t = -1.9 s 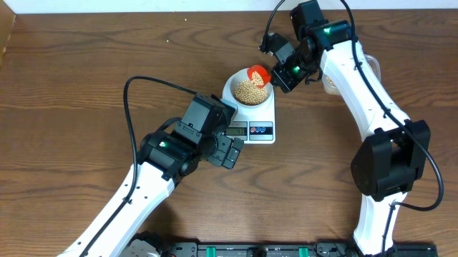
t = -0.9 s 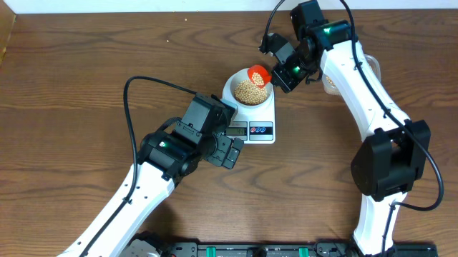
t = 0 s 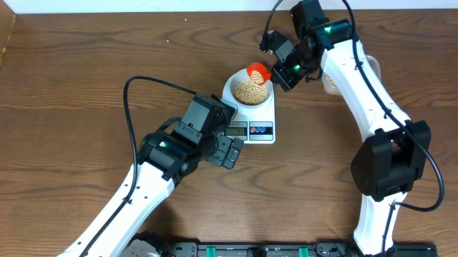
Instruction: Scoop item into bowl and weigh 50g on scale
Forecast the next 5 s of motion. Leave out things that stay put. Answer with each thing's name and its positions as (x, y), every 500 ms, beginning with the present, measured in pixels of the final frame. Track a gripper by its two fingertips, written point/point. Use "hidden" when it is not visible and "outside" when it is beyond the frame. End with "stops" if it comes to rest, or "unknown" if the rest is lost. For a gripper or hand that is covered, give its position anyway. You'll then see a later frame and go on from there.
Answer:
red plastic scoop: (259, 73) (258, 74) (266, 64) (278, 51) (283, 49) (287, 48) (287, 48) (281, 56) (274, 63) (268, 67) (264, 71)
robot's right gripper: (273, 80)/(273, 80) (272, 80)/(272, 80) (282, 70)/(282, 70) (298, 60)/(298, 60) (306, 58)/(306, 58) (306, 58)/(306, 58) (306, 58)/(306, 58) (302, 67)/(302, 67) (295, 70)/(295, 70) (284, 75)/(284, 75) (278, 80)/(278, 80)

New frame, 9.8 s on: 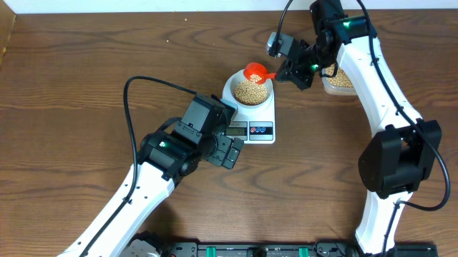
red plastic scoop: (258, 74) (255, 74) (256, 73) (260, 69) (261, 66) (264, 60) (268, 55) (307, 45) (332, 51) (349, 68) (343, 66)
robot's right gripper: (278, 77)/(278, 77) (276, 77)/(276, 77) (275, 77)/(275, 77) (281, 74)/(281, 74) (279, 73)/(279, 73) (291, 64)/(291, 64) (290, 63)/(290, 63) (323, 54)/(323, 54) (365, 63)/(365, 63) (361, 75)/(361, 75) (355, 72)/(355, 72)

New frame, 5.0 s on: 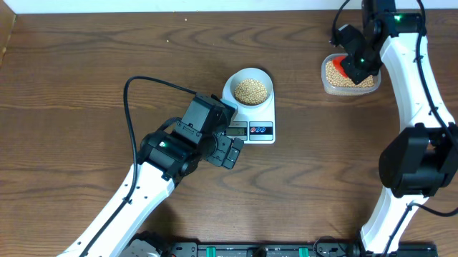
red plastic scoop: (343, 66) (348, 61) (343, 53) (295, 39) (261, 59) (256, 77) (258, 77) (259, 75) (258, 73) (258, 80) (257, 80)
robot's right gripper: (355, 72)/(355, 72) (360, 71)/(360, 71) (353, 61)/(353, 61) (303, 44)/(303, 44) (276, 69)/(276, 69) (276, 83)/(276, 83) (278, 81)/(278, 81) (278, 80)/(278, 80) (277, 78)/(277, 78) (277, 85)/(277, 85) (276, 82)/(276, 82)

